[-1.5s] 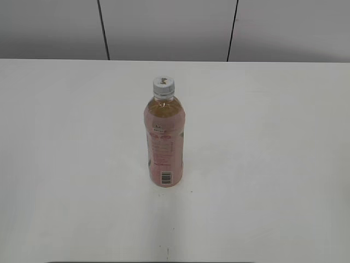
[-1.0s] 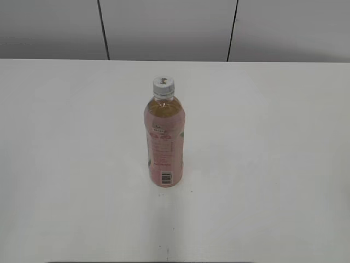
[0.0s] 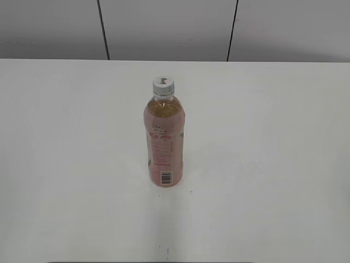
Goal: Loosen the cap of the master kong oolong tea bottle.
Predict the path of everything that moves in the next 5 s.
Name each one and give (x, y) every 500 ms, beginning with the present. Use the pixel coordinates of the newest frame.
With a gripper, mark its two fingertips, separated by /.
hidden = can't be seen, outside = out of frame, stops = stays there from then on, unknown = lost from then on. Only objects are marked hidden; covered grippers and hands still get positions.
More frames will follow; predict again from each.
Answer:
robot's left gripper: outside outside outside outside outside outside (6, 98)/(19, 100) (23, 109)/(36, 112) (48, 112)/(61, 120) (68, 116)/(85, 131) (93, 138)/(109, 155)

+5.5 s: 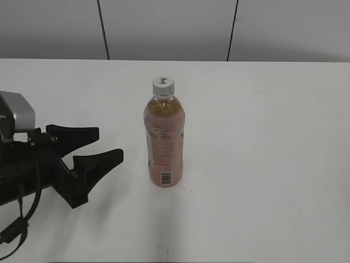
pink-labelled tea bottle: (165, 139) (165, 139) (165, 139) (165, 139) (168, 139) (168, 137) (180, 149) (189, 155) (195, 158) (197, 159) (197, 159)
white bottle cap: (164, 85) (164, 85) (164, 85) (164, 85) (167, 86) (166, 82) (178, 92) (190, 100) (198, 105) (201, 107) (201, 107)
robot's left gripper: (103, 138)/(118, 153) (128, 126)/(145, 148) (140, 129)/(156, 148) (150, 119)/(166, 138) (168, 125)/(184, 145) (172, 126)/(184, 138) (184, 135)/(195, 150) (202, 147)/(212, 167) stops

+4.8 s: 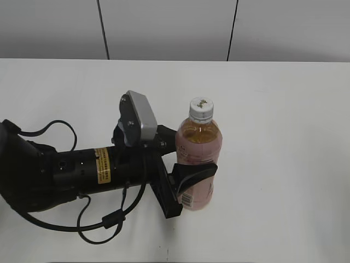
robot's right gripper: outside (334, 136)/outside (265, 136)/(293, 140) (218, 101)/(248, 103) (186, 80)/(215, 79) (179, 89)/(205, 86) (188, 102)/(213, 98) (189, 103)/(211, 100) (188, 106)/(209, 103) (186, 111)/(207, 108) (190, 113)/(205, 104)

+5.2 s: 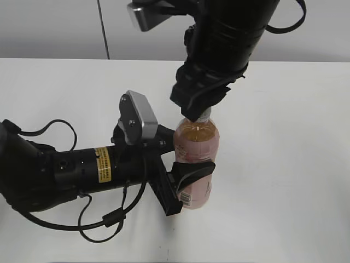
robot's right gripper: (195, 113)/(204, 100) (205, 115)/(198, 99) (203, 119)/(197, 92) (171, 81)/(203, 67) (185, 112)/(217, 103) (193, 110)/(208, 103) (207, 111)/(199, 95) (194, 113)/(203, 79) (172, 82)/(209, 75) (183, 102)/(214, 96) (185, 102)/(212, 96)

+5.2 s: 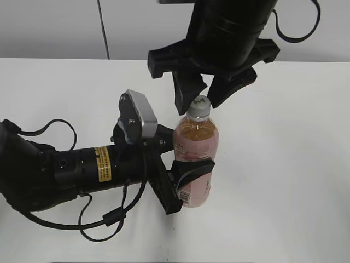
robot's right gripper: (184, 107)/(210, 101) (191, 111)/(203, 101) (202, 114)/(194, 98) (194, 110)/(197, 77) (171, 72)/(208, 66) (180, 101)/(216, 96) (184, 108)/(212, 103) (197, 112)/(201, 98) (202, 114)/(196, 98) (191, 102)/(202, 71) (171, 77)/(209, 72)

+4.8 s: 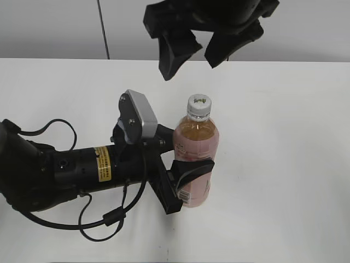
white bottle cap: (199, 105) (199, 105) (199, 105) (198, 105) (198, 106) (205, 93) (214, 78) (285, 119) (301, 178) (284, 197) (274, 197)
robot's right gripper: (170, 72)/(208, 62) (180, 100)/(215, 93) (187, 99)/(218, 93) (191, 104)/(209, 101) (196, 110)/(201, 95) (200, 110)/(197, 94) (198, 90)/(198, 74) (291, 89)/(306, 83) (291, 189)/(305, 185) (263, 198)/(288, 193) (262, 197)/(290, 191)

